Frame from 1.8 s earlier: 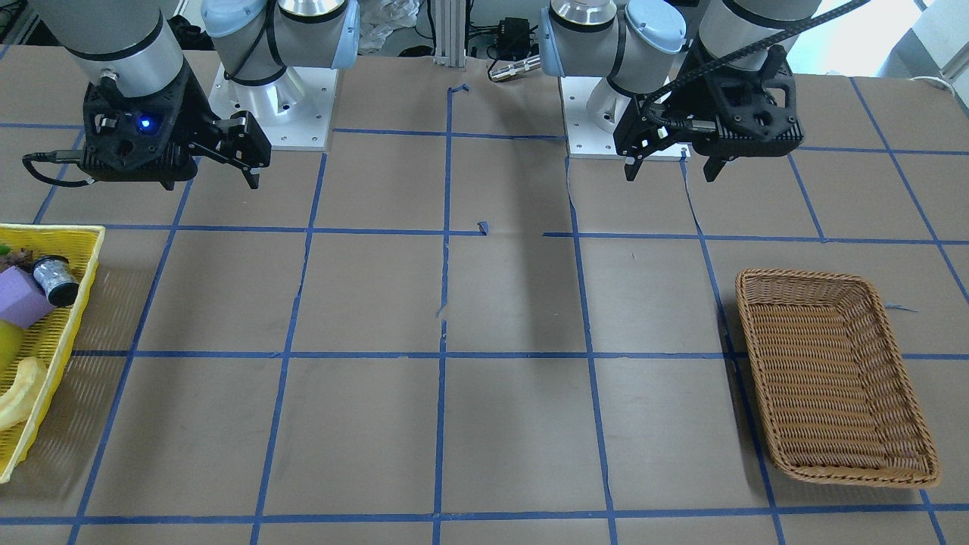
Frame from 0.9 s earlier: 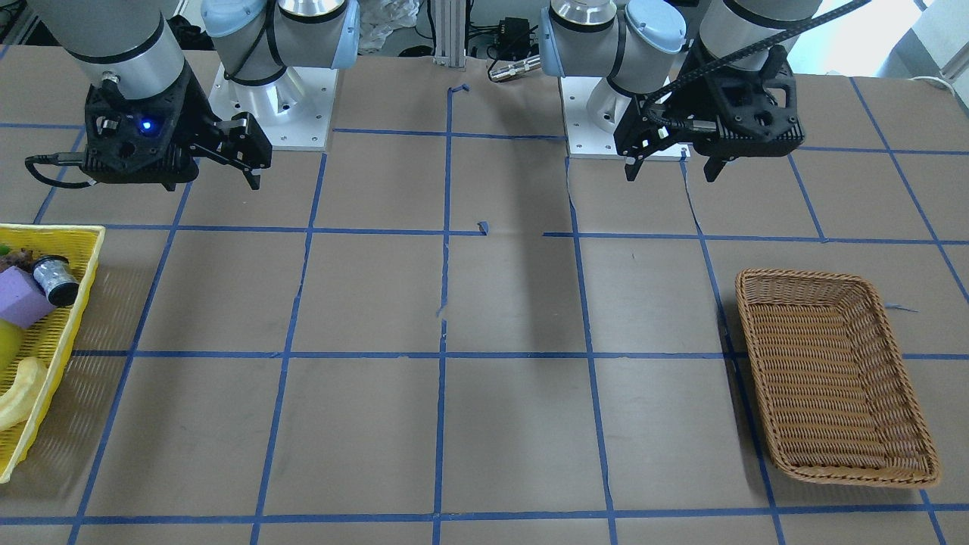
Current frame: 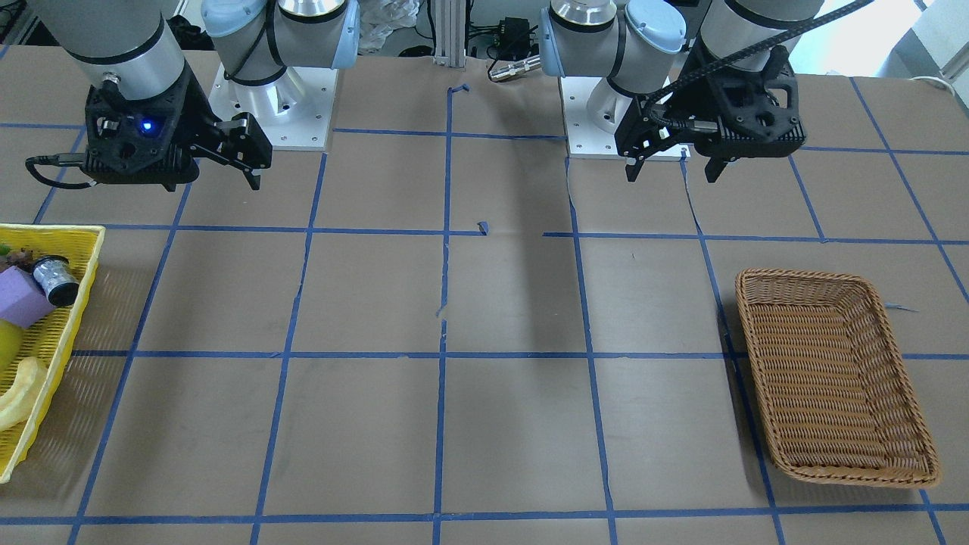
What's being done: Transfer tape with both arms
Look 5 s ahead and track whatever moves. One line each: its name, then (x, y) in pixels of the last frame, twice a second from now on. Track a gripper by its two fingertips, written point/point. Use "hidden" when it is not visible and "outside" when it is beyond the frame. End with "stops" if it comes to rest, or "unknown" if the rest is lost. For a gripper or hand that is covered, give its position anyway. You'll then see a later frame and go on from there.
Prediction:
yellow tape roll: (0, 344) (0, 344) (0, 344) (0, 344) (0, 344) (0, 344) (0, 344) (0, 344) (5, 345) (18, 349) (44, 355)
robot's right gripper: (254, 184)/(178, 185) (254, 185)/(178, 187) (253, 186)/(177, 187) (154, 210)/(74, 216) (17, 262)/outside (12, 323)/outside (24, 331)/outside (31, 337)/outside (12, 338)/outside outside (85, 339)/(68, 339)

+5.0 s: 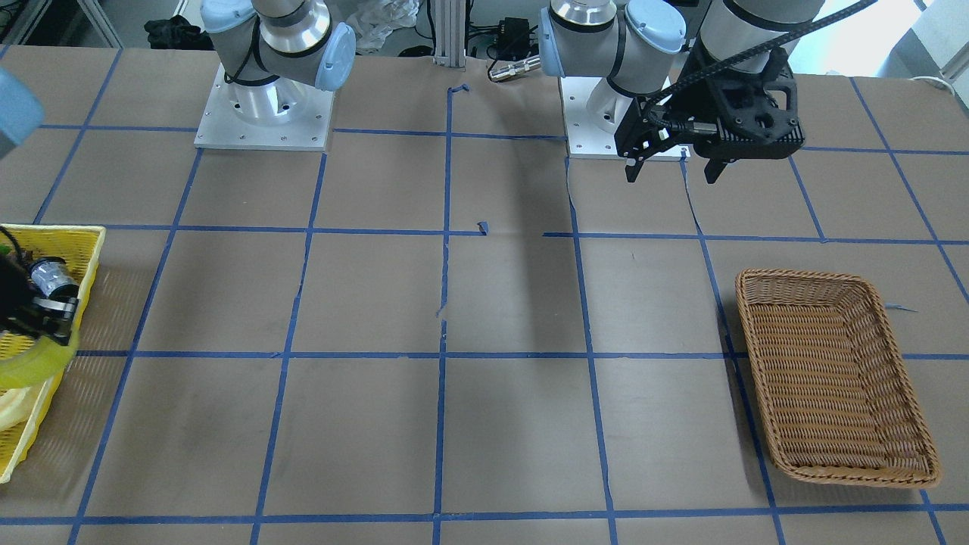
yellow tape roll: (30, 353) (229, 379) (377, 401) (409, 409) (423, 411) (423, 409) (424, 408) (425, 408) (427, 409) (455, 407) (582, 388)
robot's left gripper: (704, 178)/(632, 178) (703, 177)/(631, 177) (703, 177)/(632, 176) (703, 177)/(632, 176) (701, 192)/(631, 191) (670, 275)/(610, 287) (541, 334)/(500, 370) (464, 363)/(430, 403) (454, 376)/(436, 395) (473, 390)/(462, 398) (599, 390)/(585, 392)
robot's right gripper: (68, 338)/(50, 337) (296, 353)/(281, 351) (435, 395)/(421, 393) (459, 400)/(443, 399) (463, 392)/(406, 391) (333, 355)/(259, 352) (258, 241)/(177, 240) (259, 205)/(180, 204) (257, 200)/(177, 198) stops

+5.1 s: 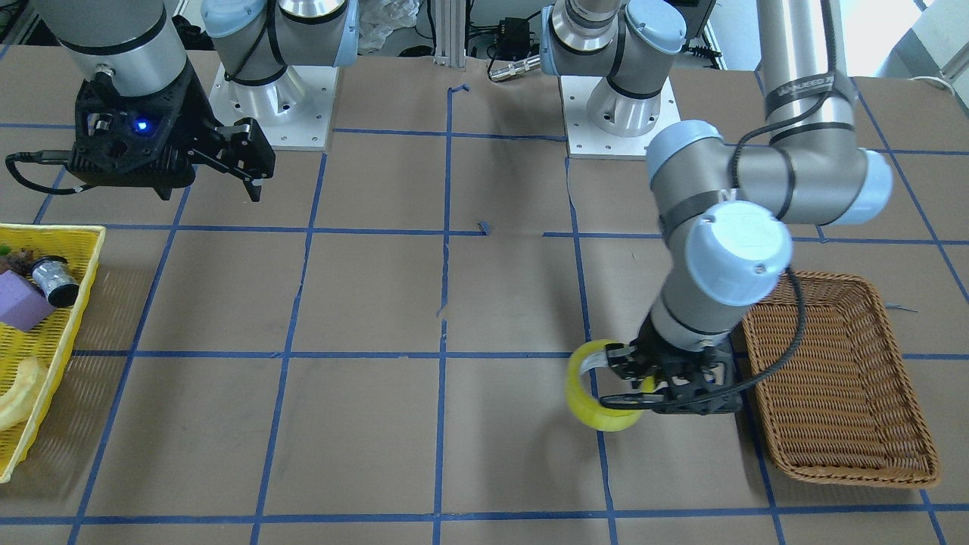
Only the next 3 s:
yellow tape roll: (609, 385) (682, 376) (756, 367) (830, 358) (839, 357) stops
robot's left gripper: (640, 384)/(626, 385) (826, 350)/(811, 347) (876, 346)/(862, 344) (888, 354)/(858, 350) (892, 328)/(825, 320) (767, 246)/(697, 252) (677, 200)/(603, 203)
robot's right gripper: (254, 195)/(173, 193) (255, 194)/(174, 192) (266, 189)/(186, 191) (278, 183)/(200, 190) (278, 182)/(201, 188) (275, 182)/(198, 188) (264, 185)/(186, 188)

